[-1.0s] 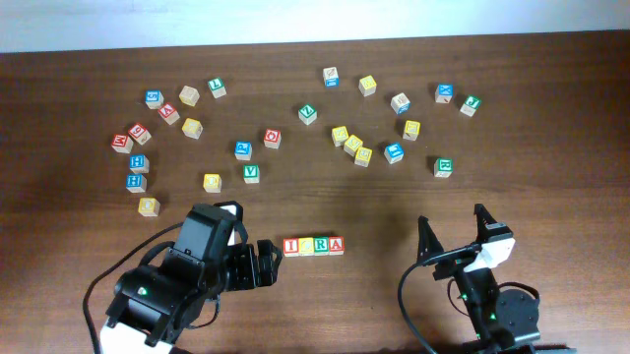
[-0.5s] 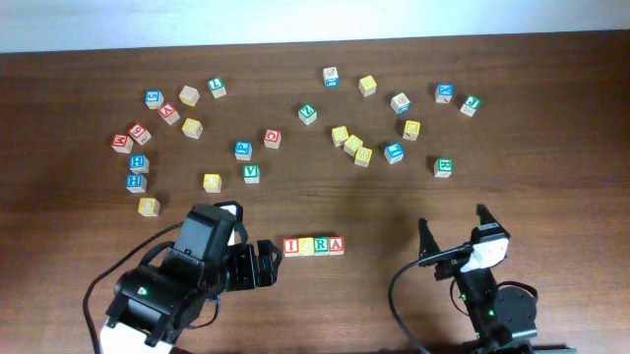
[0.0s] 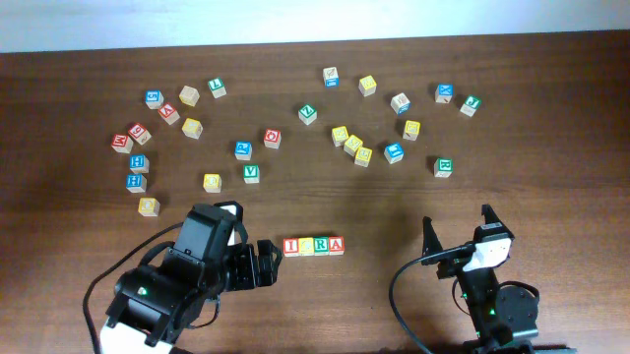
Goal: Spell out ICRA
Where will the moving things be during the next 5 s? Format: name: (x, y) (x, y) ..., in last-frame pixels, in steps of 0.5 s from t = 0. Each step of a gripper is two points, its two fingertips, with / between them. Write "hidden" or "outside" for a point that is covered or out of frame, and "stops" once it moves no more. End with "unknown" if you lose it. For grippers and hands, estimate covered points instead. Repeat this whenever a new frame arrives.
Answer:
robot's left gripper: (225, 261)/(275, 255) (225, 261)/(275, 255) (225, 261)/(275, 255) (222, 260)/(272, 254) (214, 244)/(265, 239) (160, 261)/(216, 256) (156, 249)/(211, 245) (160, 221)/(214, 223) (164, 223)/(216, 223) (151, 227)/(204, 222) (145, 229)/(199, 222)

